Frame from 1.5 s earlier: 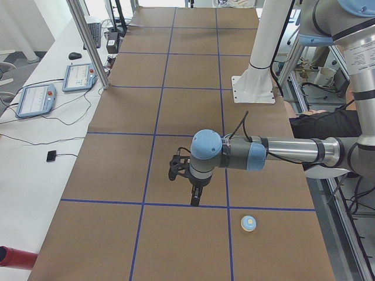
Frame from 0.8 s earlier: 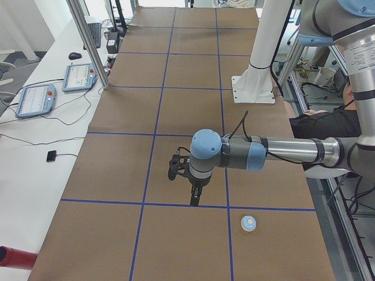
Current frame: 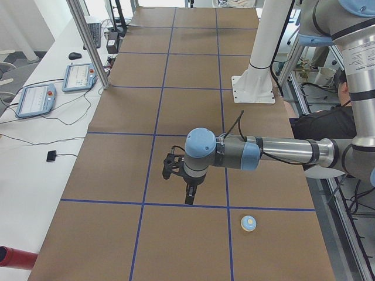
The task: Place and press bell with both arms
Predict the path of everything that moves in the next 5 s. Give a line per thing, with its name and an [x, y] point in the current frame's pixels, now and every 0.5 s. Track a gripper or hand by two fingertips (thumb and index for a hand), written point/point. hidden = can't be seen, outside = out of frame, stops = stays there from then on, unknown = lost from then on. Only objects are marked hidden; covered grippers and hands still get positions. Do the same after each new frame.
robot's left gripper: [189, 201]/[193, 180] [188, 202]/[193, 181] [200, 208]/[204, 188] [222, 219]/[225, 200] [235, 231]/[238, 211] [241, 232]/[244, 212] [244, 231]/[247, 211] [246, 232]/[249, 213] stops

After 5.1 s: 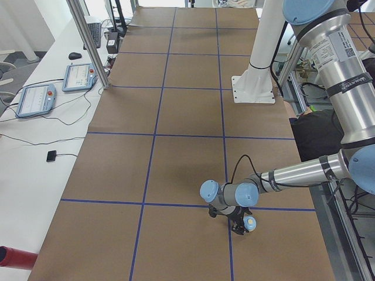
small blue bell: [249, 223] [249, 222] [249, 222] [233, 207] [215, 191] [197, 174] [188, 147] [180, 120] [172, 93] [173, 90] [174, 87]
robot's left gripper: [247, 231]/[251, 215] [247, 231]/[250, 216] [247, 229]/[250, 216] [247, 218]/[251, 206] [228, 205]/[232, 192] [194, 181]/[198, 169] [171, 146]/[174, 136] [170, 115]/[171, 107] [172, 97]/[172, 91] [173, 90]/[173, 85] [174, 90]/[174, 84]

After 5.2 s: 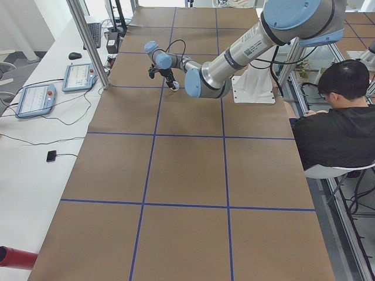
robot's left gripper: [175, 90]/[175, 84] [174, 88]/[174, 79] [165, 81]/[165, 71] [157, 89]/[158, 78] [149, 119]/[154, 107] [152, 154]/[160, 139] [172, 180]/[178, 163] [180, 196]/[187, 177] [181, 200]/[188, 181] stops
robot's right gripper: [192, 10]/[190, 5] [191, 9]/[189, 5] [184, 8]/[183, 4] [177, 14]/[177, 11] [174, 32]/[173, 28] [173, 49]/[173, 43] [170, 62]/[171, 56] [169, 79]/[170, 71] [170, 84]/[170, 82] stops

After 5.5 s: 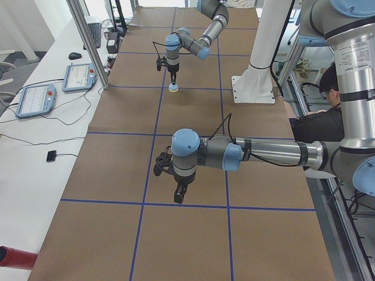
robot's left gripper: [181, 200]/[188, 181] [181, 200]/[188, 181] [181, 201]/[188, 182] [182, 203]/[189, 183] [183, 204]/[189, 184] [183, 206]/[187, 185] [182, 206]/[185, 184] [183, 211]/[185, 188] [181, 208]/[184, 186] stops
robot's right gripper: [173, 85]/[173, 85] [173, 86]/[173, 86] [170, 82]/[170, 82] [161, 69]/[162, 66] [156, 45]/[157, 38] [158, 20]/[157, 14] [170, 6]/[168, 2] [181, 4]/outside [186, 4]/outside stops

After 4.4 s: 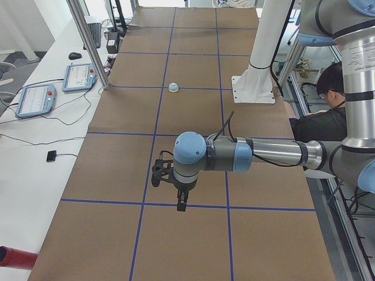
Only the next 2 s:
human hand: [312, 114]/[307, 114] [311, 114]/[306, 113] [310, 114]/[304, 113] [307, 109]/[305, 107] [305, 105]/[306, 101]

